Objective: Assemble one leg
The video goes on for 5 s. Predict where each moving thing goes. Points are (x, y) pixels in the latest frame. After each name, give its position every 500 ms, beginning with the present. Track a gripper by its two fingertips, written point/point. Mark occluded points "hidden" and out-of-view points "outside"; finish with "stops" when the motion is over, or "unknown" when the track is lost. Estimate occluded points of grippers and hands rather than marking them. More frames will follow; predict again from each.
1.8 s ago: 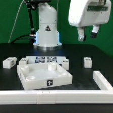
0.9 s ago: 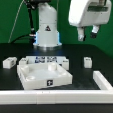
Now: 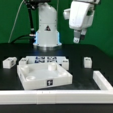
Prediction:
white square tabletop: (44, 76) (44, 76) (44, 76) (44, 76) (44, 76) (44, 76) (44, 76) (45, 76) (46, 77) (53, 79) (70, 81)
gripper: (78, 42)/(81, 39) (66, 50)/(66, 47) (65, 52)/(63, 48) (51, 56)/(45, 51) (46, 60)/(39, 54) (41, 68)/(36, 61) (40, 72)/(35, 64) (38, 68)/(37, 68) (38, 68)/(37, 68) (50, 71)/(50, 71) (66, 73)/(66, 72)

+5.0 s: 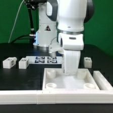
white square tabletop: (70, 81) (74, 81) (76, 81) stops
gripper: (66, 73)/(66, 72) (69, 73)/(69, 72) (72, 74)/(71, 73) (72, 76)/(70, 71) (73, 78)/(70, 70) (74, 70)/(72, 63) (74, 65)/(72, 58) (69, 61)/(77, 57) (71, 60)/(85, 57) (75, 58)/(91, 58) (81, 57)/(96, 57)

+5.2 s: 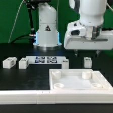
white table leg with tags: (88, 62) (88, 62) (88, 62) (88, 62) (88, 62) (88, 62) (87, 57) (86, 54) (85, 52) (84, 50) (85, 52)
gripper: (80, 56)/(95, 56) (82, 55)/(97, 56) (84, 59)/(99, 60) (80, 62)/(95, 62) (84, 62)/(93, 62) (85, 62)/(92, 62) (85, 56)/(91, 56) (86, 47)/(93, 46) (83, 52)/(89, 51) (80, 50)/(88, 49) (81, 50)/(88, 49)

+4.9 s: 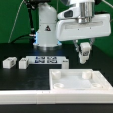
white table leg with tags: (85, 53) (88, 49) (93, 50) (97, 54) (94, 59) (98, 68) (98, 72) (98, 75) (98, 75) stops
gripper: (81, 51)/(88, 50) (84, 46)/(91, 46) (87, 48)/(95, 47) (92, 51)/(100, 50) (89, 55)/(98, 54) (93, 64)/(102, 63) (93, 68)/(102, 67) (92, 72)/(101, 71) (93, 73)/(102, 72) (88, 74)/(107, 71) (89, 70)/(109, 67)

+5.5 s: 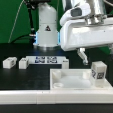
gripper: (90, 63)/(110, 60) (92, 66)/(112, 61) (89, 74)/(109, 68) (93, 74)/(102, 72) (93, 74)/(102, 72) (93, 73)/(104, 74) (95, 73)/(103, 75) (92, 72)/(107, 77) (89, 73)/(112, 74) (89, 76)/(110, 72) (92, 77)/(106, 72)

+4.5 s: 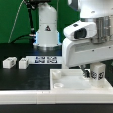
gripper: (89, 76)/(110, 72) (92, 77)/(106, 72) (95, 76)/(103, 73) (93, 76)/(103, 74) (92, 74)/(101, 76) (93, 74)/(101, 76) (88, 74)/(109, 76) (87, 76)/(110, 73) (90, 79)/(108, 74) (95, 78)/(103, 75) (92, 77)/(102, 76)

